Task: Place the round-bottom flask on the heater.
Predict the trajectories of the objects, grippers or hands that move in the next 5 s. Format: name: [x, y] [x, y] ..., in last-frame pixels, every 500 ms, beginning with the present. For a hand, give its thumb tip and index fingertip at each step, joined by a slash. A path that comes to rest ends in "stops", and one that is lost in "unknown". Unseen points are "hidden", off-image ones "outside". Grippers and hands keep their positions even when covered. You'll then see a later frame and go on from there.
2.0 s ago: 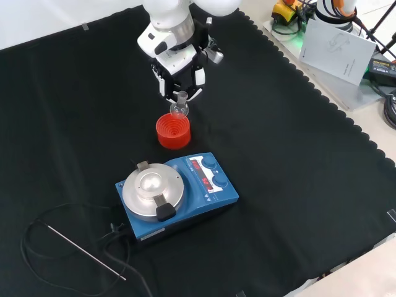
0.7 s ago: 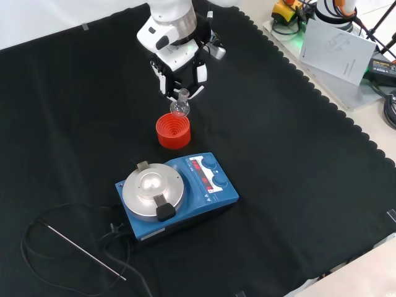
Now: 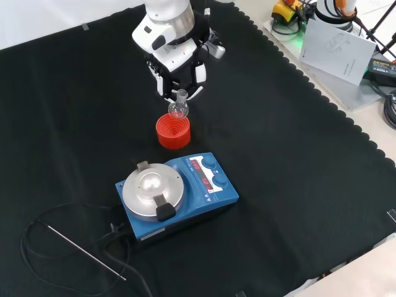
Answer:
clear glass round-bottom flask: [179, 106] [174, 107] [168, 110] [167, 112] [166, 113] [165, 118] [164, 127] [163, 135] [166, 140] [167, 150] [168, 162]
white and black robot hand: [186, 100]/[176, 92] [183, 100]/[171, 92] [178, 103]/[166, 95] [177, 104]/[165, 96] [176, 106]/[164, 97] [175, 110]/[163, 101] [174, 119]/[162, 109] [173, 127]/[160, 118] [177, 131]/[164, 123] [176, 142]/[164, 134] [178, 154]/[165, 147]

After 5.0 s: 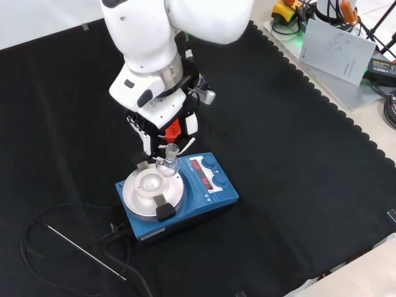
clear glass round-bottom flask: [168, 162] [164, 164] [153, 163] [151, 168] [151, 172] [152, 173] [152, 171] [152, 174] [152, 176] stops
white and black robot hand: [178, 154]/[165, 147] [173, 157]/[161, 149] [162, 156]/[150, 148] [160, 161]/[147, 153] [160, 164]/[147, 158] [160, 165]/[148, 158] [160, 163]/[147, 156] [161, 166]/[149, 160] [162, 170]/[150, 163] stops

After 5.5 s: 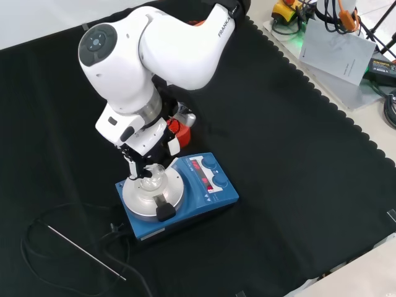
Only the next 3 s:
white and black robot hand: [164, 171]/[152, 166] [164, 172]/[150, 167] [165, 173]/[148, 166] [168, 174]/[144, 165] [172, 173]/[139, 168] [176, 166]/[136, 166] [177, 154]/[136, 153]

